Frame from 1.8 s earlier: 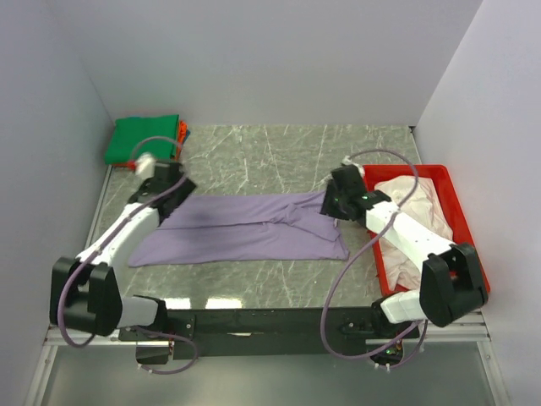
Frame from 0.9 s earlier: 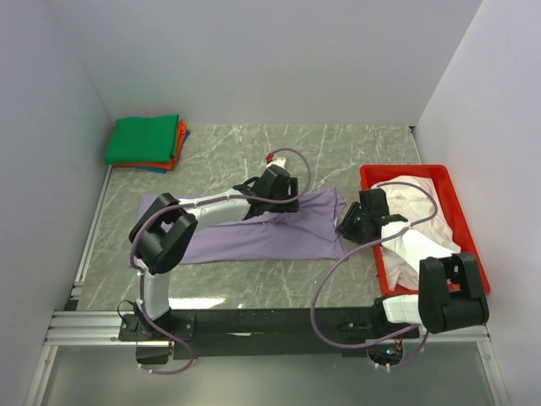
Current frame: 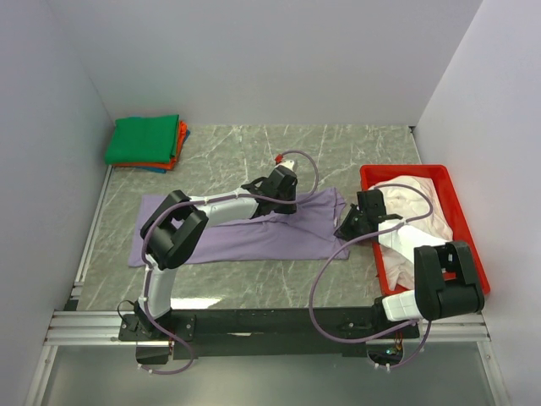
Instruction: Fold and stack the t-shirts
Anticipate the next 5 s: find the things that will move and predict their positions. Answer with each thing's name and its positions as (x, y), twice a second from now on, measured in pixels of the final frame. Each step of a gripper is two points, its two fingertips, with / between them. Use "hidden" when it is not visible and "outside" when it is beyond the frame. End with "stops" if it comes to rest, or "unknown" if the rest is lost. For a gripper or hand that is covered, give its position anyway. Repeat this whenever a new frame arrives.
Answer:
robot's left gripper: (292, 208)/(295, 208) (291, 212)/(292, 212) (292, 212)/(292, 212) (292, 212)/(293, 212) (291, 214)/(291, 214) (291, 211)/(292, 211) (288, 214)/(289, 214) (285, 216)/(286, 216) (284, 216)/(284, 216) (281, 219)/(282, 219) (281, 219)/(282, 219)
robot's right gripper: (336, 234)/(337, 234) (339, 231)/(339, 231) (338, 232)/(339, 232) (337, 231)/(339, 232) (339, 228)/(339, 228) (341, 225)/(341, 225) (331, 231)/(331, 231) (322, 233)/(322, 233) (319, 236)/(319, 236) (315, 242)/(315, 242) (320, 242)/(320, 242)

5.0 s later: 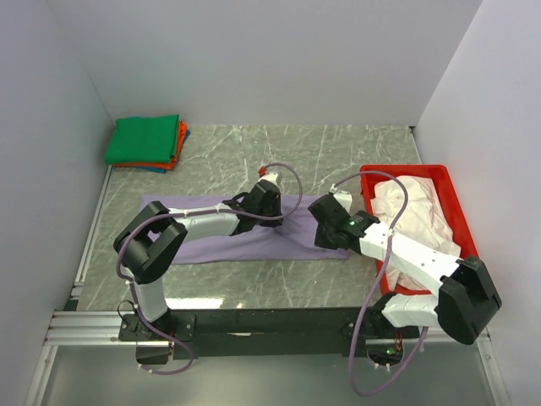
purple t-shirt: (241, 228) (241, 228) (241, 228) (241, 228) (241, 228) (241, 228) (241, 228) (241, 228) (239, 229) (261, 234) (267, 238)
robot's left gripper: (282, 219)/(282, 219) (285, 211)/(286, 211) (280, 205)/(284, 205) (269, 200)/(284, 199) (284, 201)/(284, 201) (277, 219)/(277, 219) (252, 212)/(267, 212) (227, 242)/(237, 240) (234, 244)/(243, 243) (273, 244)/(281, 243) (284, 244)/(297, 242)
robot's right gripper: (322, 241)/(322, 241) (335, 229)/(335, 229) (335, 218)/(335, 218) (332, 213)/(338, 215) (312, 220)/(317, 222) (315, 235)/(320, 238) (321, 223)/(327, 226) (308, 221)/(315, 224) (310, 206)/(316, 208) (299, 178)/(304, 180) (287, 163)/(295, 165)

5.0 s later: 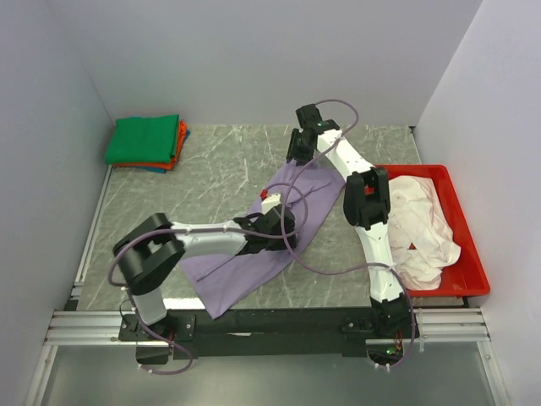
purple t-shirt: (267, 239) (268, 235) (270, 232) (275, 237) (278, 243) (277, 244) (276, 244) (276, 244) (275, 240) (268, 225) (263, 213)
robot's left gripper: (281, 243)/(296, 241) (224, 253)/(237, 249) (216, 257)/(226, 253) (237, 274)/(245, 271) (253, 299)/(262, 297) (248, 268)/(266, 264) (239, 181)/(255, 176) (256, 164)/(271, 163) (263, 160)/(271, 160) (244, 149)/(245, 148) (229, 141)/(242, 133)
robot's right gripper: (287, 162)/(296, 165) (302, 164)/(312, 167) (304, 187)/(313, 189) (299, 179)/(307, 181) (289, 173)/(296, 174) (286, 172)/(296, 172) (309, 161)/(319, 163) (316, 175)/(323, 178) (313, 169)/(317, 170) (303, 155)/(314, 159) (308, 162)/(319, 167)

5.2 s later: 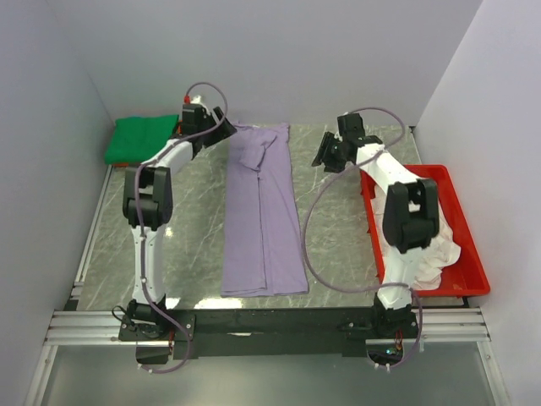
robot's left gripper: (221, 139)/(236, 131) (209, 194)/(223, 182) (207, 243)/(220, 231) (209, 246)/(223, 235) (210, 246)/(223, 235) (210, 246)/(223, 235) (209, 246)/(223, 235) (210, 246)/(223, 235) (211, 248)/(225, 237) (216, 253)/(230, 243) (248, 255)/(256, 254)
robot's right gripper: (312, 165)/(323, 170) (289, 229)/(299, 229) (273, 281)/(281, 279) (269, 286)/(277, 285) (271, 288)/(278, 286) (277, 285)/(277, 285) (271, 282)/(271, 282) (267, 284)/(267, 284) (258, 288)/(259, 288) (262, 281)/(272, 279) (299, 265)/(304, 266)

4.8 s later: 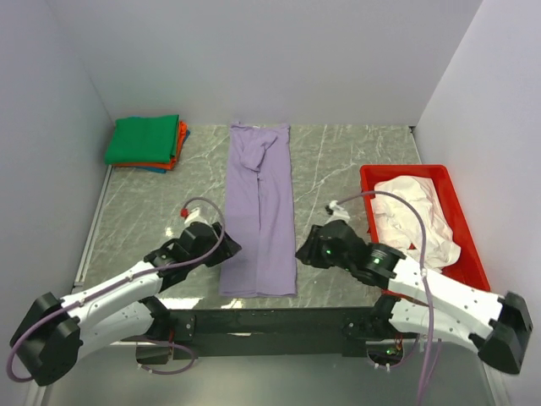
purple t-shirt: (260, 213) (260, 213) (260, 213) (260, 213) (260, 213) (260, 213) (260, 213) (260, 215) (260, 204) (259, 195) (259, 187)
robot's left gripper: (227, 253)/(240, 247) (262, 270)/(266, 270) (269, 283)/(269, 283) (266, 280)/(269, 280) (226, 273)/(237, 269) (211, 290)/(224, 283) (219, 290)/(225, 287) (224, 292)/(224, 292) (229, 271)/(229, 271) (226, 230)/(226, 230) (227, 195)/(227, 195)
robot's right gripper: (296, 255)/(303, 256) (289, 271)/(293, 272) (288, 286)/(292, 287) (296, 287)/(300, 288) (297, 287)/(305, 289) (295, 290)/(302, 292) (293, 291)/(299, 292) (296, 294)/(296, 294) (299, 275)/(299, 275) (288, 236)/(288, 236) (285, 196)/(285, 196)

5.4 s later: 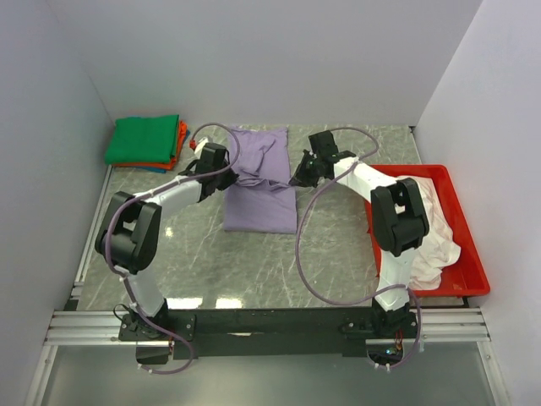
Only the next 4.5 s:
robot's left gripper: (236, 177)/(236, 177) (231, 178)/(231, 178) (219, 176)/(234, 165) (248, 181)/(249, 181) (253, 222)/(253, 222) (241, 216)/(241, 216) (231, 231)/(231, 231) (217, 233)/(228, 224) (223, 227)/(228, 223) (224, 231)/(224, 231)
robot's right gripper: (290, 183)/(290, 183) (287, 176)/(287, 176) (289, 171)/(295, 175) (278, 184)/(284, 187) (282, 219)/(287, 221) (291, 221)/(296, 223) (294, 228)/(299, 231) (292, 227)/(298, 231) (292, 225)/(297, 229) (296, 231)/(296, 231)

